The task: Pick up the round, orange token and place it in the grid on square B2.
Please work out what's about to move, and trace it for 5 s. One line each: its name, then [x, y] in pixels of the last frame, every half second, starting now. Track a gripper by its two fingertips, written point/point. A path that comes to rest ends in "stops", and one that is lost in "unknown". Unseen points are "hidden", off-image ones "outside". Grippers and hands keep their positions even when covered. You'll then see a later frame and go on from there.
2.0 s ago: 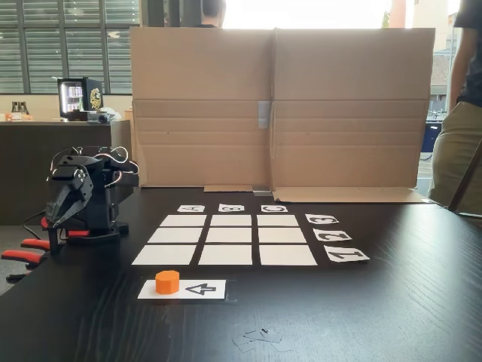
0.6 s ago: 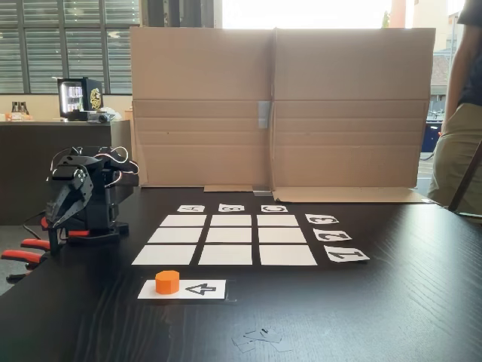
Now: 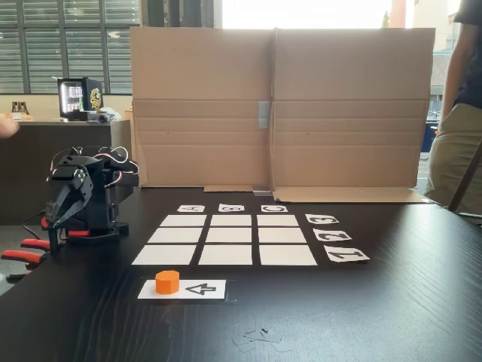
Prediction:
black robot gripper: [51, 227]/[50, 222] [51, 227]/[50, 222] [59, 218]/[61, 214] [67, 208]/[71, 205] [94, 220]/[108, 210] [135, 245]/[165, 223] [151, 262]/[189, 246] [157, 269]/[199, 260] [155, 274]/[195, 270] [153, 279]/[191, 281] [152, 283]/[172, 287]

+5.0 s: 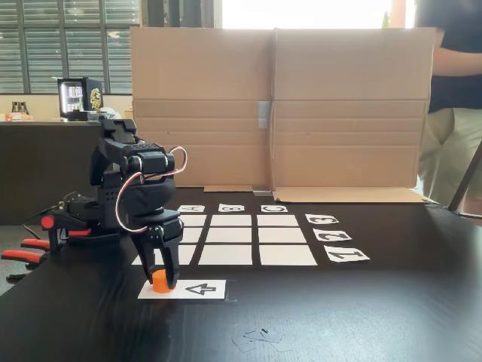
orange token: [163, 281] [164, 281] [173, 229] [206, 178] [218, 179] [219, 199] [222, 211] [224, 220] [227, 228] stops
black robot gripper: [152, 283]/[172, 287] [152, 283]/[172, 287] [161, 234]/[184, 231] [195, 184]/[218, 176] [209, 185]/[228, 178] [210, 203]/[230, 200] [212, 214]/[232, 212] [215, 223]/[235, 221] [218, 232]/[237, 230] [219, 232]/[246, 229] [206, 237]/[264, 201]

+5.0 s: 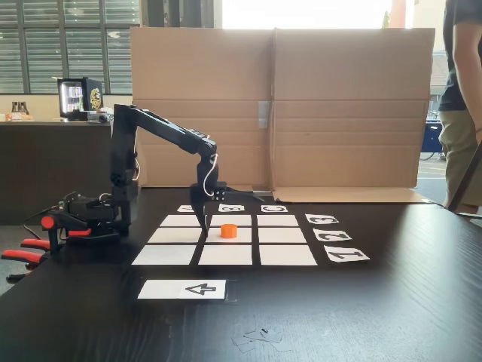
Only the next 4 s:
black robot gripper: [206, 237]/[264, 201] [171, 220]/[201, 170] [123, 215]/[136, 173] [67, 219]/[70, 199] [33, 221]/[31, 215] stops

